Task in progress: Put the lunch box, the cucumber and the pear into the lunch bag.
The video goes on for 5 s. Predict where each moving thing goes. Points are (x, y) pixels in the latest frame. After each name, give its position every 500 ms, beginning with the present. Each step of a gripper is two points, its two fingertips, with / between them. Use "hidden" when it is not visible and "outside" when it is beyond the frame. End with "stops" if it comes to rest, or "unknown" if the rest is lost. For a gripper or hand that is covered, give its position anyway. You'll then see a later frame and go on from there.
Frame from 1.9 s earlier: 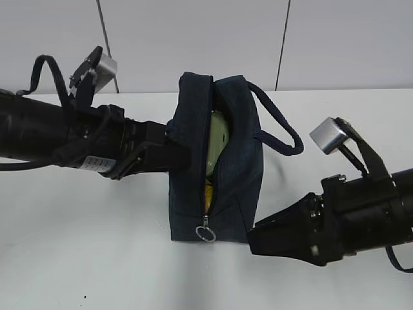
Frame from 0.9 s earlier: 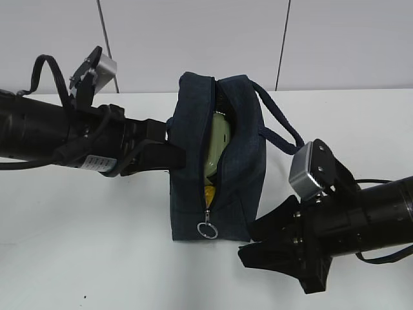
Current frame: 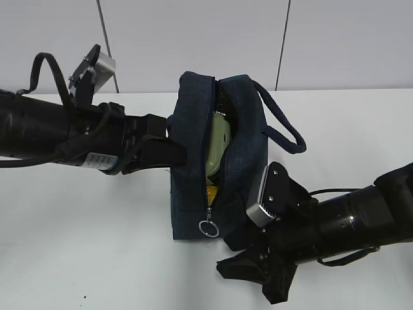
robot's left gripper: (186, 156)/(186, 156) (186, 155)/(186, 155) (186, 155)/(186, 155) (186, 155)/(186, 155) (186, 155)/(187, 155) (187, 156)/(187, 155) (187, 155)/(188, 155) (180, 167)/(196, 164) (177, 176)/(194, 176) (184, 187)/(197, 186) (189, 186)/(190, 186)
robot's right gripper: (222, 272)/(228, 247) (218, 245)/(225, 222) (211, 254)/(217, 232) (202, 239)/(207, 223) (207, 233)/(208, 228) (204, 235)/(205, 234) (209, 216)/(209, 215) (215, 194)/(215, 194) (213, 172)/(213, 172) (208, 142)/(208, 142) (212, 125)/(212, 125)

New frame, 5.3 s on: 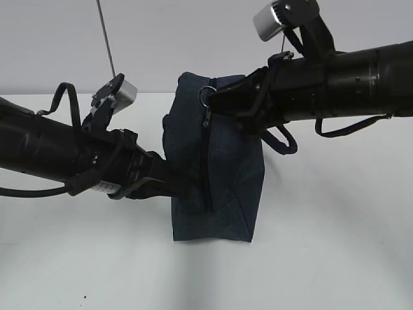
dark blue lunch bag: (215, 159) (216, 164) (217, 169) (218, 174) (218, 176) (218, 176) (218, 176) (214, 177) (212, 172) (205, 160) (197, 155)
robot's left gripper: (190, 188)/(190, 188) (190, 199)/(190, 199) (190, 212)/(191, 212) (191, 213)/(191, 213) (178, 196)/(196, 193) (148, 113)/(166, 94) (172, 90)/(191, 80) (192, 100)/(193, 100) (195, 94)/(196, 94) (202, 74)/(203, 73) (203, 73)/(206, 72)
robot's right gripper: (214, 102)/(214, 102) (215, 82)/(215, 82) (213, 68)/(213, 68) (220, 75)/(220, 75) (217, 78)/(217, 78) (216, 78)/(216, 78) (216, 78)/(216, 78) (216, 78)/(216, 78) (216, 76)/(216, 76) (224, 91)/(224, 91) (234, 87)/(240, 86)

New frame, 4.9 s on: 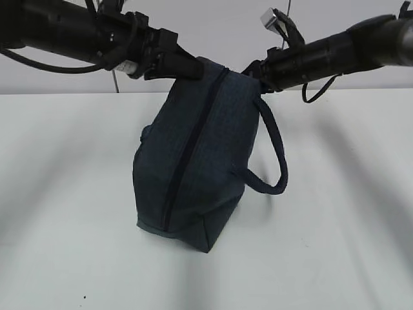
robot's left gripper: (202, 71)/(203, 71) (194, 75)/(208, 74) (129, 45)/(147, 50) (46, 64)/(63, 68) outside outside stops
robot's right gripper: (229, 88)/(232, 88) (266, 73)/(278, 69) (291, 62)/(306, 61) (338, 15)/(360, 14) outside outside stops

